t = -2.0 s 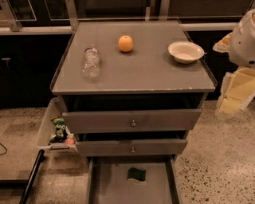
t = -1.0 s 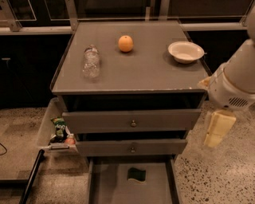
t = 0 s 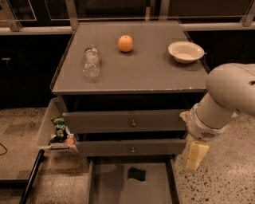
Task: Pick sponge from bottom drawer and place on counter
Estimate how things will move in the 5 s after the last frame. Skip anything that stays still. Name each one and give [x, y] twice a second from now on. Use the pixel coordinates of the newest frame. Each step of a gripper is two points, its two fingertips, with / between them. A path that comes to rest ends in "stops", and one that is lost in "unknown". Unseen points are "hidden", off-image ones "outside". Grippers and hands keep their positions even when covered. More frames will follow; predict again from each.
robot gripper: [180, 115]/[190, 170] [176, 125]/[183, 177] [171, 138]/[175, 185] [167, 147]/[170, 191] [164, 155]/[165, 197] [162, 156]/[163, 196] [161, 157]/[161, 196] [157, 158]/[157, 195] [155, 160]/[155, 196] [153, 161]/[153, 195] [149, 160]/[149, 194]

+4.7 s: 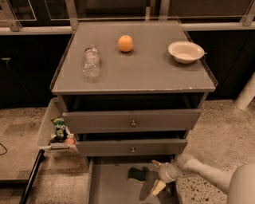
robot gripper: [152, 161]/[152, 195] [148, 160]/[147, 194] [145, 160]/[144, 194] [142, 160]/[142, 194] [140, 163]/[140, 192] [138, 166]/[138, 188] [137, 169]/[136, 184] [137, 169]/[136, 183] [137, 167]/[136, 181] [137, 167]/[136, 182] [140, 167]/[139, 182]

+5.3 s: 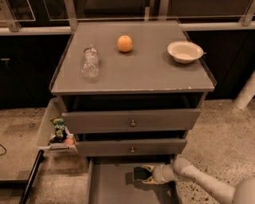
green and yellow sponge: [143, 174] [150, 176] [157, 170] [161, 164] [161, 163] [164, 151] [167, 139] [170, 125] [170, 120] [170, 120] [168, 102]
robot gripper: [142, 166]/[142, 182] [150, 167]/[150, 185] [156, 161]/[158, 179] [160, 154]/[163, 173] [159, 153]/[162, 173] [161, 140]/[166, 160] [163, 127]/[170, 148] [166, 112]/[174, 134] [166, 106]/[174, 129] [165, 106]/[174, 129] [163, 87]/[172, 112]

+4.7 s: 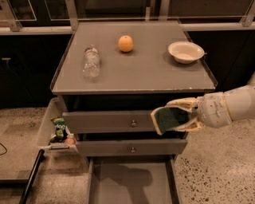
green and yellow sponge: [169, 120] [167, 93] [164, 69] [160, 54] [152, 58] [147, 64] [148, 66] [149, 64] [149, 59] [152, 53] [156, 53]
robot gripper: [165, 106]/[173, 129] [162, 77]/[172, 103] [162, 54]/[169, 83] [160, 39]/[164, 70] [152, 45]/[155, 72] [146, 53]/[149, 76] [148, 55]/[149, 78] [150, 53]/[149, 76] [151, 48]/[149, 71] [155, 43]/[151, 65] [159, 43]/[155, 64]

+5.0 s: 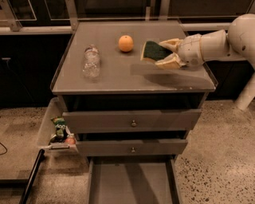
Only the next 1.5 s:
green and yellow sponge: [156, 53] [154, 60] [154, 63] [153, 65]
robot gripper: [159, 43]/[155, 64] [157, 52]/[154, 70] [157, 54]/[154, 71] [155, 56]/[153, 73]

